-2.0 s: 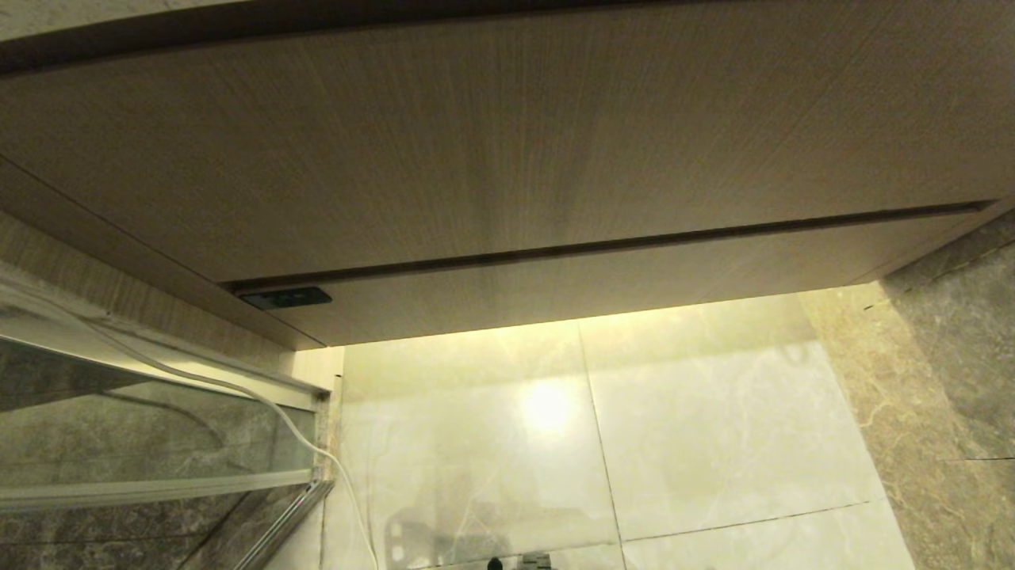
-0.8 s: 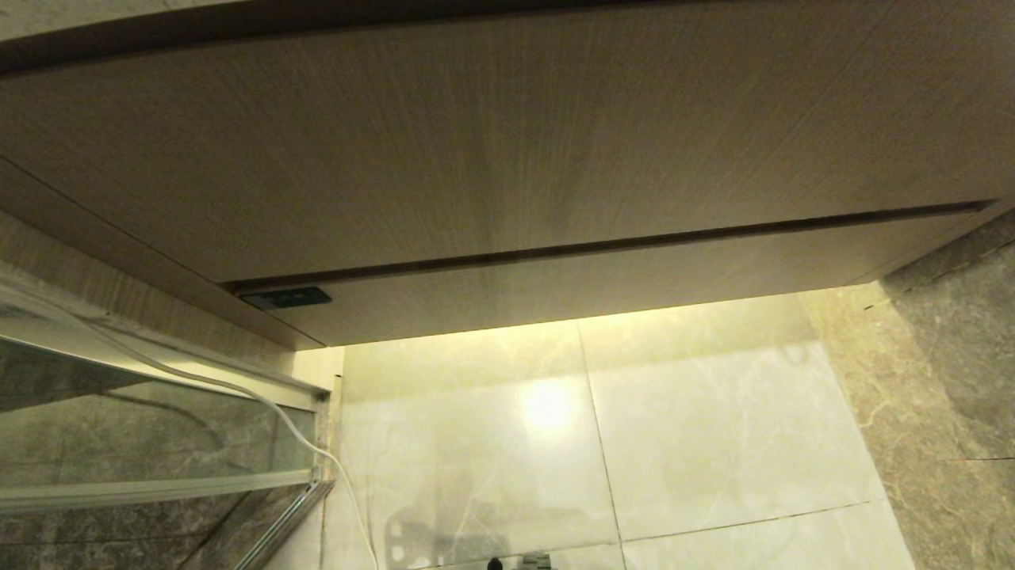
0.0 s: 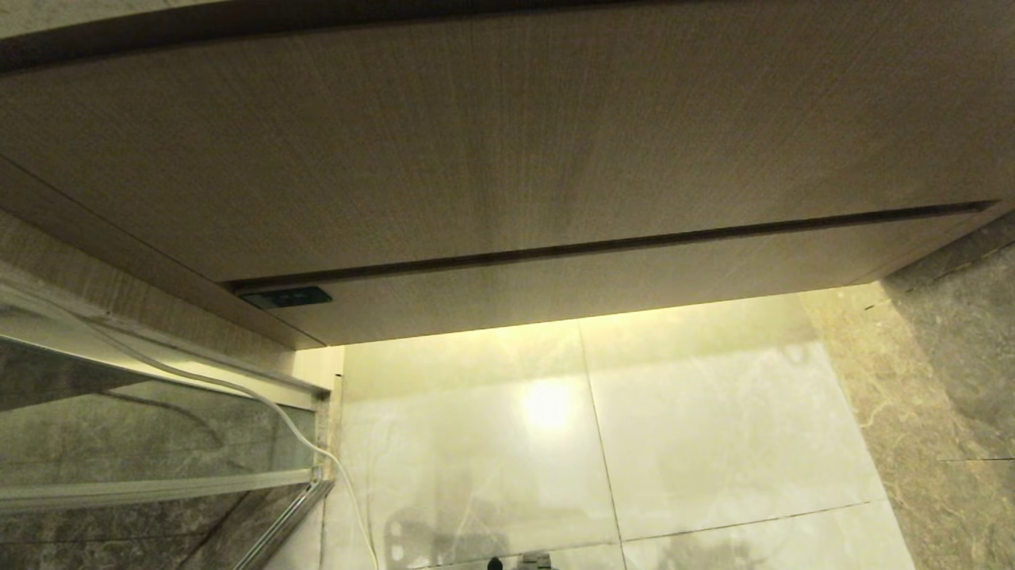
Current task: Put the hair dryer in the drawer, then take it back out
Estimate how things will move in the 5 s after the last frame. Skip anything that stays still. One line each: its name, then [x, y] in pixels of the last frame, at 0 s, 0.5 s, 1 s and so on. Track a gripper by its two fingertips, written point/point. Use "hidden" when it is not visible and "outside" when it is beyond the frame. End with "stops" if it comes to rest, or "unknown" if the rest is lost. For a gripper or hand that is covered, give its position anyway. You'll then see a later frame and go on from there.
robot's right gripper: outside outside [895, 457]/[915, 343] [766, 388]/[804, 288] [722, 386]/[749, 290] [698, 363]/[724, 275] [678, 347]/[702, 264] [665, 330]/[689, 252] [658, 314]/[683, 241] [654, 319]/[677, 248] [659, 327]/[681, 257]

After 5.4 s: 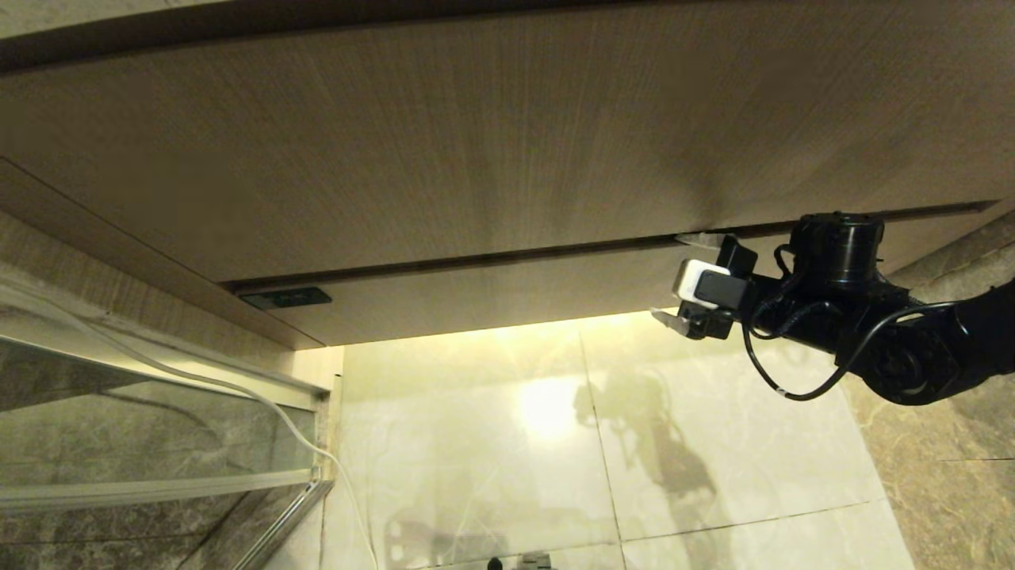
wooden drawer: [603, 282] [604, 287] [604, 291] [604, 311] [604, 320] [605, 326] [606, 334] [608, 350] [611, 367] [615, 386] [618, 403]
robot's right gripper: [660, 331]/[681, 261] [673, 343]/[691, 274] [683, 350]/[700, 281] [692, 373]/[705, 303] [706, 382]/[719, 310] [734, 395]/[748, 317] [769, 408]/[791, 323] [833, 428]/[884, 339] [899, 461]/[952, 383] [964, 475]/[966, 473] outside

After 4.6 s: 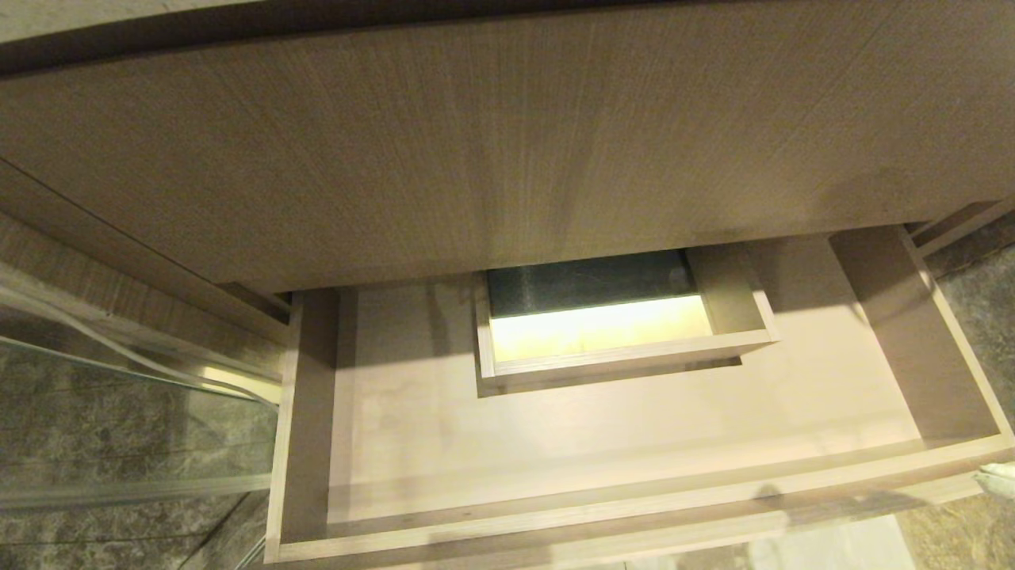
wooden drawer: [615, 389] [619, 406] [620, 410] [619, 411] [617, 416] [612, 424] [607, 430] [606, 434] [606, 439] [606, 443] [610, 470]
white hair dryer: hidden hidden hidden hidden hidden [967, 3] [926, 45] [917, 64] [914, 80] [911, 96] [939, 142]
robot's right gripper: [982, 475]/[983, 472] outside outside outside outside outside stops

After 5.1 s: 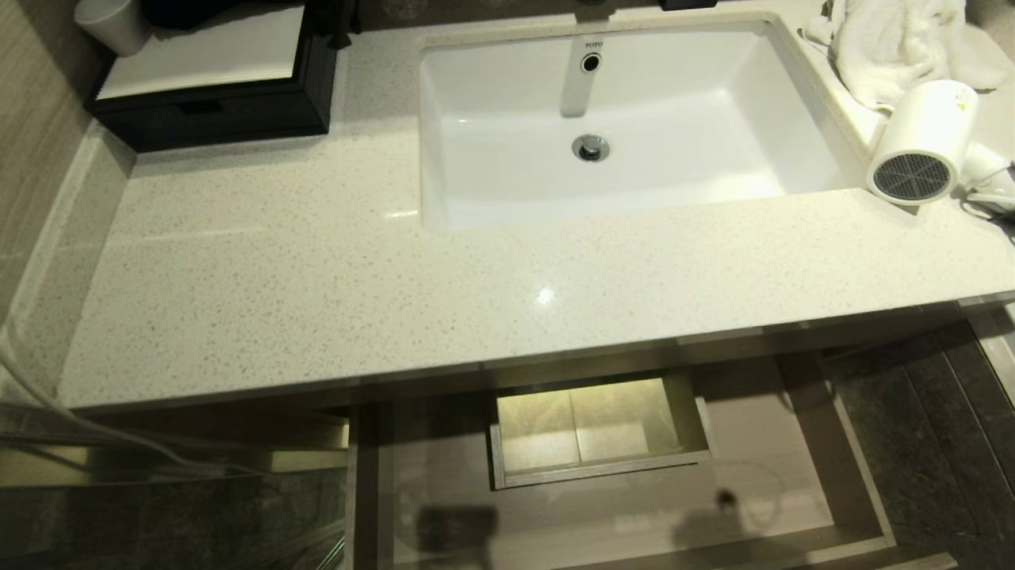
wooden drawer: [611, 473] [611, 499] stops
white hair dryer: [944, 149] [971, 186] stops

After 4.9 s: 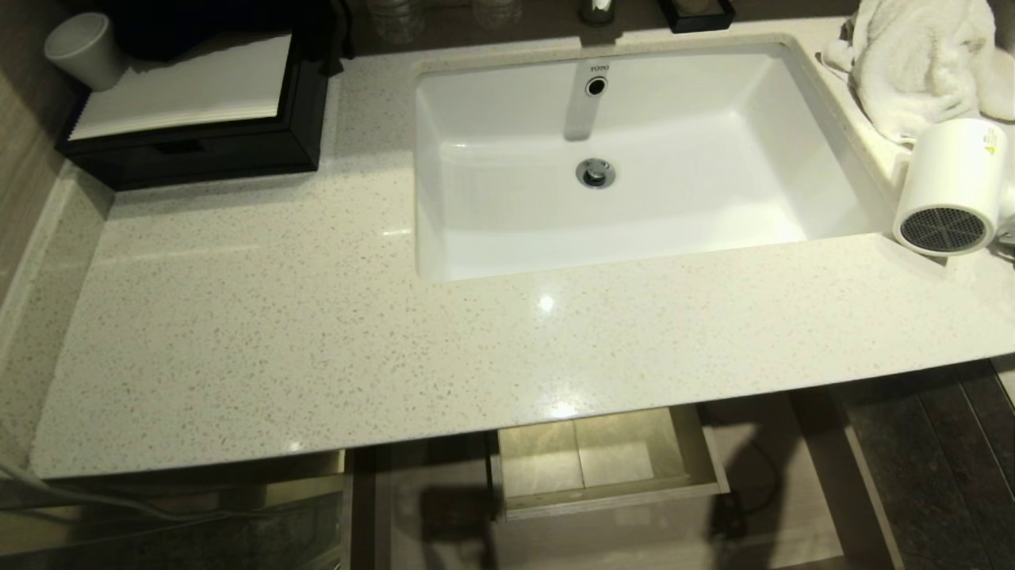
wooden drawer: [611, 502] [611, 502] [611, 502] [611, 502] [610, 495] [608, 477] [607, 459] [603, 430] [598, 394] [593, 375] [593, 372]
white hair dryer: [974, 192] [960, 181] [954, 157] [967, 120] [980, 102] [985, 105] [989, 107] [992, 116] [993, 129] [996, 137] [994, 142]

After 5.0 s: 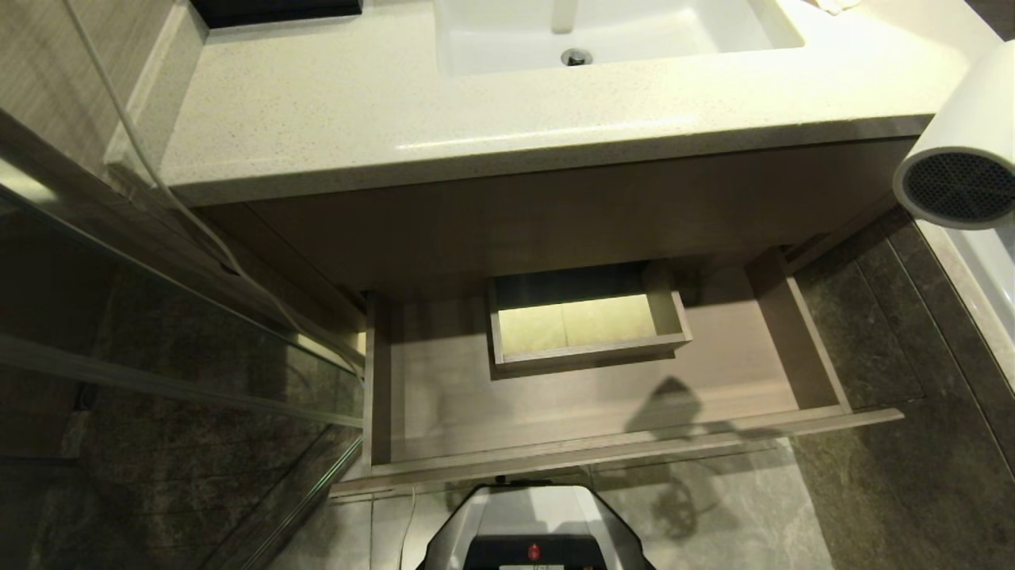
wooden drawer: [593, 372] [596, 369] [600, 360] [605, 351] [609, 342] [616, 353] [623, 363] stops
white hair dryer: [994, 142] [993, 141] [992, 148] [991, 157] [990, 165] [982, 176] [972, 191] [936, 229] [896, 252] [879, 251] [872, 253]
robot's right gripper: outside outside outside outside outside outside outside outside [973, 303]/[1013, 285] [942, 298]/[978, 284] [931, 295]/[965, 282]

